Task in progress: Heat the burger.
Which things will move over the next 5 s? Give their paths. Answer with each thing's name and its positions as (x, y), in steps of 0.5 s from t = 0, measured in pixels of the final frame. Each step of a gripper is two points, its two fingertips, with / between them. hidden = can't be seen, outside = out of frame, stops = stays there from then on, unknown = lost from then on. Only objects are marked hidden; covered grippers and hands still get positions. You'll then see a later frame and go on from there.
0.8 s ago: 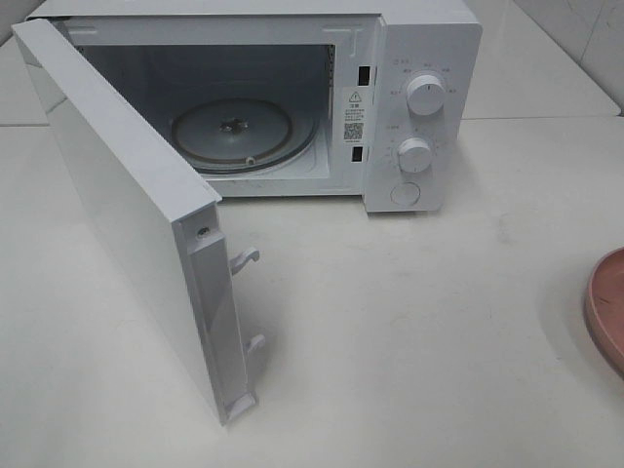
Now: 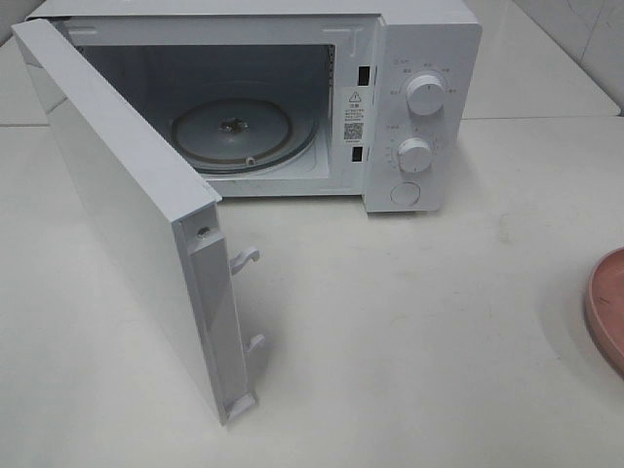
white microwave door: (137, 207) (137, 207) (137, 207) (137, 207) (137, 207) (137, 207) (137, 207) (137, 207) (137, 207) (137, 207) (170, 170)
black robot gripper: outside outside outside outside outside outside outside outside outside (19, 175)/(1, 134) (104, 168)/(85, 126)

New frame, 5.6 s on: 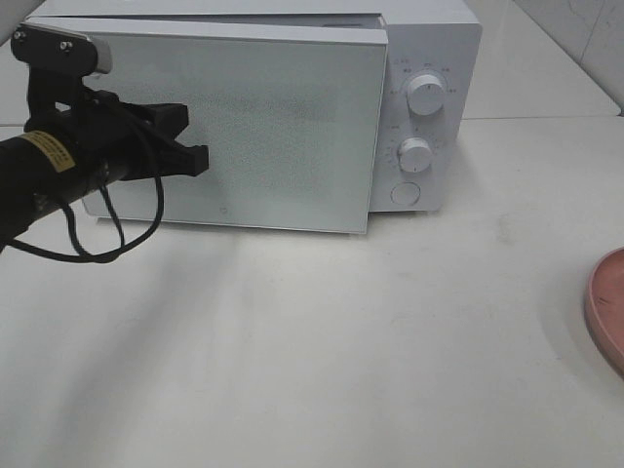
black robot gripper: (206, 159)/(185, 116) (269, 144)/(232, 108) (322, 144)/(280, 116) (341, 148)/(299, 119) (324, 191)/(297, 156) (308, 234)/(295, 193) outside outside outside outside outside

